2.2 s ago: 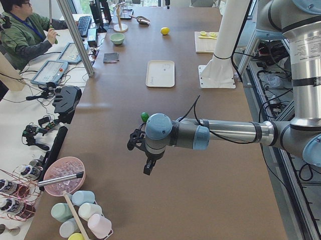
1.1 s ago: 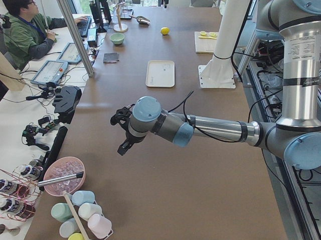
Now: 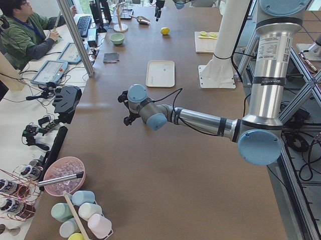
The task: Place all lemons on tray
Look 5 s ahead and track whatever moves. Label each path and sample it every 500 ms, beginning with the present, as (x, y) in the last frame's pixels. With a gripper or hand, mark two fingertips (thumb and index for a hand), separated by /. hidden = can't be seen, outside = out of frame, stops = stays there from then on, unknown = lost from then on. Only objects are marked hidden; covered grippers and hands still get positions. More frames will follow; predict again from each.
green lime: hidden hidden hidden hidden hidden hidden (159, 74) (162, 71) (165, 69) (162, 73) (161, 74)
yellow lemon: (165, 31) (165, 31) (165, 31) (165, 31) (165, 31) (165, 31) (165, 31) (165, 31) (165, 31) (165, 31) (162, 40)
hand on the left: (54, 30)/(59, 34) (55, 31)/(59, 35) (56, 33)/(60, 35) (59, 32)/(63, 34) (64, 29)/(69, 32) (69, 33)/(73, 36) (71, 37)/(76, 39) stops
hand on the right: (74, 11)/(76, 8) (58, 9)/(57, 6) (42, 7)/(39, 3) (35, 8)/(31, 6) (36, 11)/(34, 15) (37, 12)/(35, 17) stops
robot's left gripper: (131, 123)/(143, 114) (134, 119)/(146, 112) (137, 122)/(148, 115) (142, 120)/(152, 113) (141, 108)/(146, 104) (150, 84)/(153, 79) (152, 77)/(158, 68) (137, 80)/(144, 70) (132, 86)/(139, 75) stops
robot's right gripper: (156, 23)/(155, 19) (156, 24)/(155, 20) (156, 24)/(155, 20) (156, 24)/(155, 20) (156, 24)/(155, 20) (156, 24)/(155, 20) (156, 24)/(154, 20) (158, 26)/(156, 22) (165, 31)/(163, 26) (165, 35)/(162, 31) (160, 37)/(159, 34)

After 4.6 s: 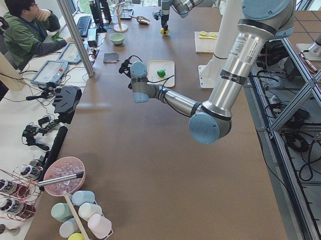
yellow lemon: (165, 31) (161, 42) (157, 54) (156, 63) (156, 66) stops
yellow lemon: hidden hidden hidden hidden hidden hidden hidden hidden (19, 165) (15, 174) (11, 181)
robot's left gripper: (132, 86)/(139, 75) (132, 86)/(139, 75) (132, 87)/(140, 76) (133, 87)/(140, 76) (132, 91)/(139, 81) (119, 119)/(128, 108) (108, 149)/(121, 136) (127, 180)/(138, 164) (136, 176)/(143, 159) (141, 172)/(149, 155) (143, 171)/(151, 154)
robot's right gripper: (164, 35)/(162, 32) (157, 39)/(156, 36) (151, 54)/(152, 51) (153, 62)/(155, 58) (146, 50)/(148, 45) (144, 30)/(143, 25) (152, 14)/(150, 9) (159, 12)/(159, 7) (161, 9)/(161, 5) (163, 7)/(164, 3) (163, 7)/(164, 3)

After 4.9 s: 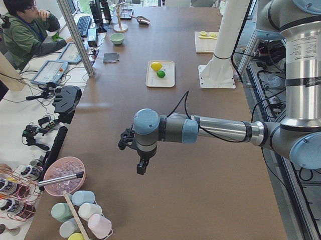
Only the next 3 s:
hand on the right: (39, 13)/(39, 17) (54, 13)/(56, 15) (70, 12)/(74, 13) (78, 11)/(84, 11) (80, 10)/(86, 9) (80, 13)/(86, 12) (80, 16)/(87, 14)

